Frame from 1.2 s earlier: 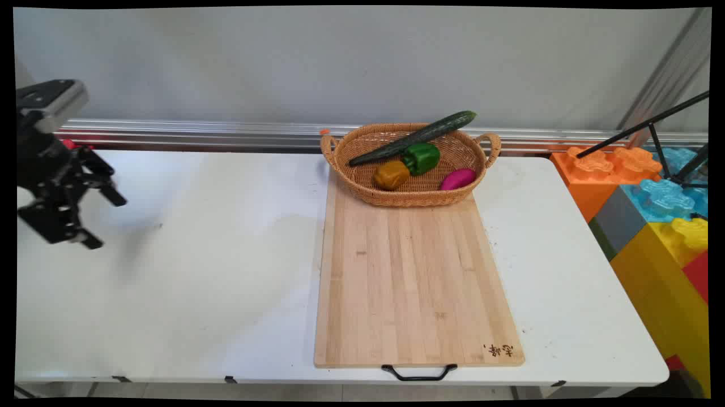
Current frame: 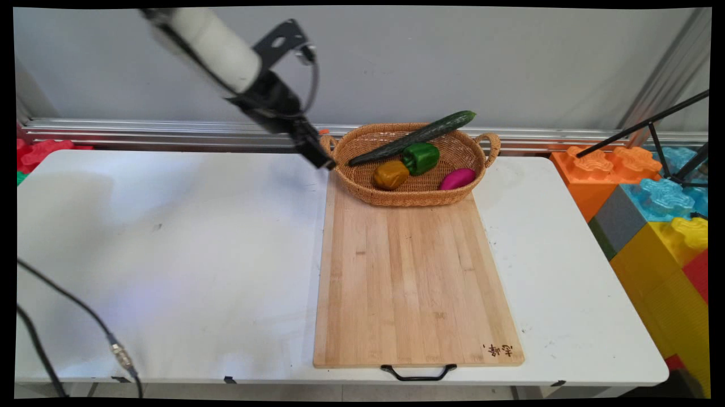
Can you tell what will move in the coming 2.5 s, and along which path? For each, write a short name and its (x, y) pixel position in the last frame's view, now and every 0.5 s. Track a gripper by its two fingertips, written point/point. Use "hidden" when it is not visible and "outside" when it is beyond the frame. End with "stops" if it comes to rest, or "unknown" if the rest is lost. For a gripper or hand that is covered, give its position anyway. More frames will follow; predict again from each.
yellow bell pepper: (391, 174) (391, 174) (391, 174) (396, 173) (411, 157) (432, 180)
black robot gripper: (332, 167)/(330, 150) (373, 176)/(370, 156) (395, 187)/(392, 162) (405, 187)/(402, 165) (418, 174)/(415, 150) (438, 198)/(434, 172)

